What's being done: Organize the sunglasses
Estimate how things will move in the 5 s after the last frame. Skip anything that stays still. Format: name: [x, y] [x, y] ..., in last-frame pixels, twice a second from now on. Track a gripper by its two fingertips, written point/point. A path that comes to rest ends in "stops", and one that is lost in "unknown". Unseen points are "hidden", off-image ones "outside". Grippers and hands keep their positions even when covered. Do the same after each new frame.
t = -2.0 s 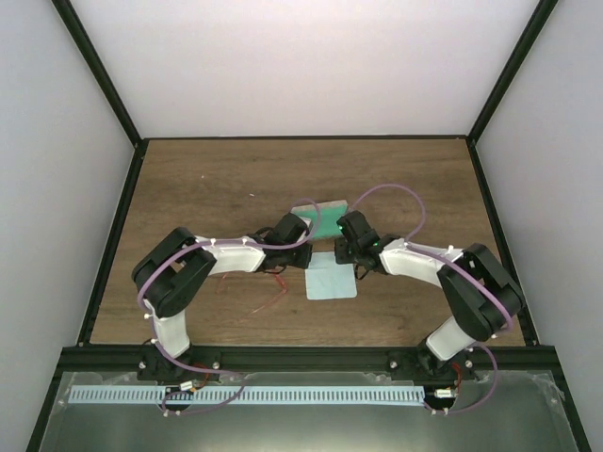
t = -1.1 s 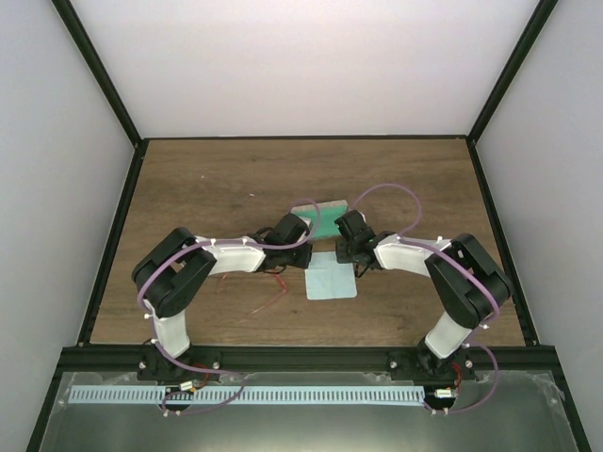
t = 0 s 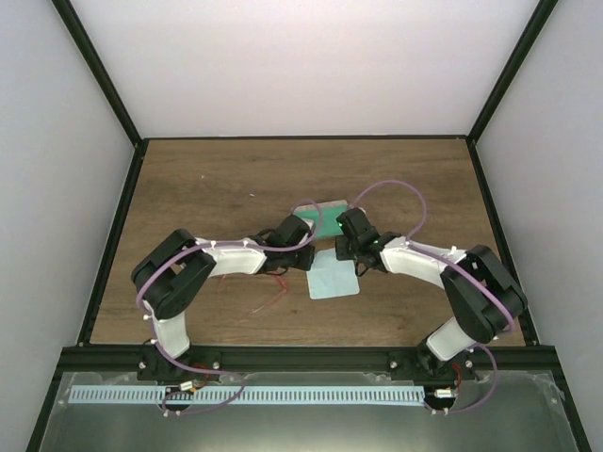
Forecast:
robot's left gripper: [311, 255]/[311, 255] [313, 253]/[313, 253] [311, 256]/[311, 256] [316, 259]/[316, 259] [315, 258]/[315, 258] [319, 260]/[319, 260] [320, 261]/[320, 261] [318, 264]/[318, 264] [318, 266]/[318, 266] stops
robot's right gripper: [345, 244]/[345, 244] [345, 246]/[345, 246] [347, 248]/[347, 248] [349, 252]/[349, 252] [351, 256]/[351, 256] [354, 261]/[354, 261] [353, 262]/[353, 262] [352, 263]/[352, 263] [350, 264]/[350, 264] [353, 270]/[353, 270] [354, 273]/[354, 273]

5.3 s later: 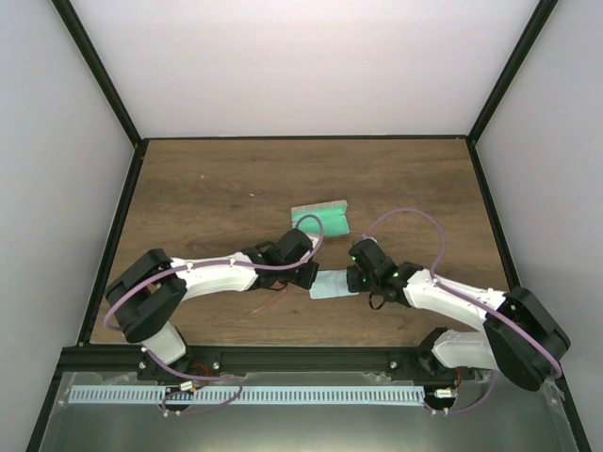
robot's left gripper: [316, 272]/[316, 272] [318, 273]/[318, 273] [318, 273]/[318, 273] [317, 276]/[317, 276] [317, 280]/[317, 280] [317, 280]/[317, 280] [318, 282]/[318, 282] [316, 285]/[316, 285] [315, 287]/[318, 288] [313, 284]/[316, 286] [310, 283]/[315, 286]

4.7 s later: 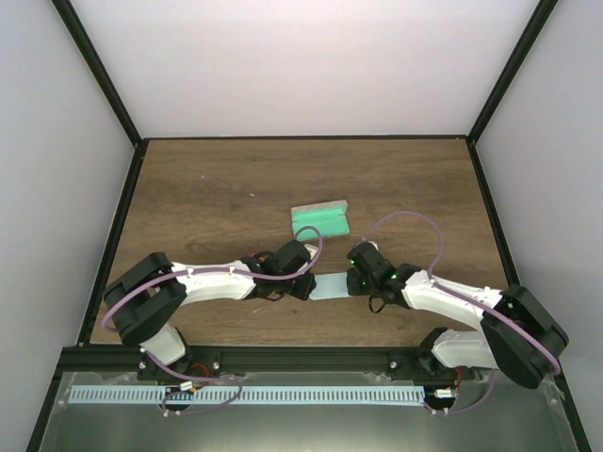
light blue cleaning cloth: [333, 285] [333, 285] [333, 285] [333, 285] [333, 285] [333, 285] [333, 280] [332, 267] hidden hidden hidden
robot's left gripper: [311, 282]/[316, 285] [310, 283]/[315, 286] [308, 283]/[316, 286] [307, 286]/[316, 289] [314, 287]/[319, 288] [314, 287]/[315, 287] [314, 280]/[314, 280] [321, 257]/[321, 257] [314, 239]/[314, 239] [310, 231]/[310, 231] [310, 221]/[310, 221]
robot's right gripper: [350, 279]/[358, 278] [352, 282]/[355, 281] [353, 281]/[353, 281] [352, 279]/[352, 279] [351, 280]/[351, 280] [350, 280]/[350, 280] [348, 276]/[348, 276] [338, 254]/[338, 254] [338, 232]/[338, 232] [336, 222]/[336, 222] [337, 219]/[337, 219]

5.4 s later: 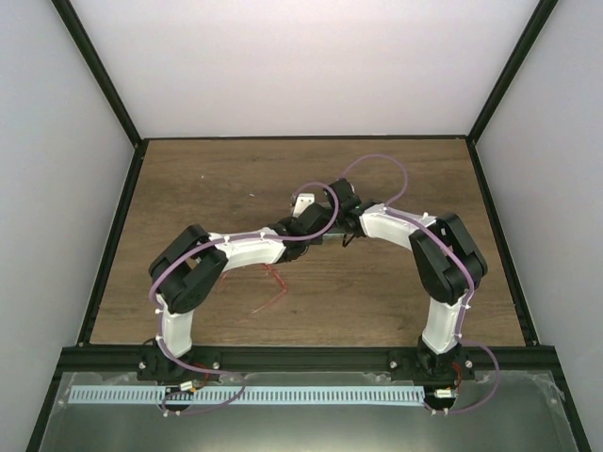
robot's left gripper: [307, 221]/[307, 221] [307, 224]/[307, 224] [303, 227]/[305, 227] [297, 227]/[306, 228] [308, 223]/[308, 223] [312, 223]/[313, 223] [298, 220]/[314, 222] [251, 240]/[273, 238] [212, 262]/[234, 256] [204, 270]/[226, 262] [203, 270]/[226, 262]
robot's right gripper: [338, 220]/[338, 220] [338, 223]/[338, 223] [338, 223]/[339, 223] [337, 221]/[343, 220] [330, 221]/[330, 221] [332, 220]/[332, 220] [331, 214]/[333, 214] [303, 254]/[315, 250] [276, 270]/[288, 265] [262, 265]/[274, 260] [265, 268]/[271, 265]

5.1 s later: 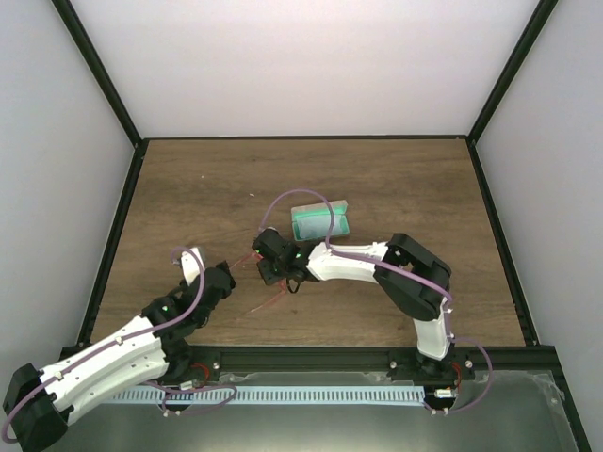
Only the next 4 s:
red sunglasses: [260, 277] [263, 274] [276, 271] [286, 266] [290, 264] [289, 264] [286, 261] [284, 257] [287, 249]
robot's left gripper: [203, 271]/[226, 263] [204, 271]/[228, 263] [219, 235]/[244, 228] [237, 231]/[251, 228] [243, 243]/[259, 241] [253, 248]/[268, 246] [268, 257]/[282, 255] [268, 241]/[282, 241] [245, 253]/[251, 251]
robot's right gripper: [266, 268]/[270, 266] [272, 264]/[274, 263] [287, 261]/[289, 260] [294, 253]/[296, 252] [298, 253]/[299, 253] [296, 256]/[297, 256] [287, 250]/[288, 250] [286, 247]/[287, 247] [292, 238]/[293, 237]

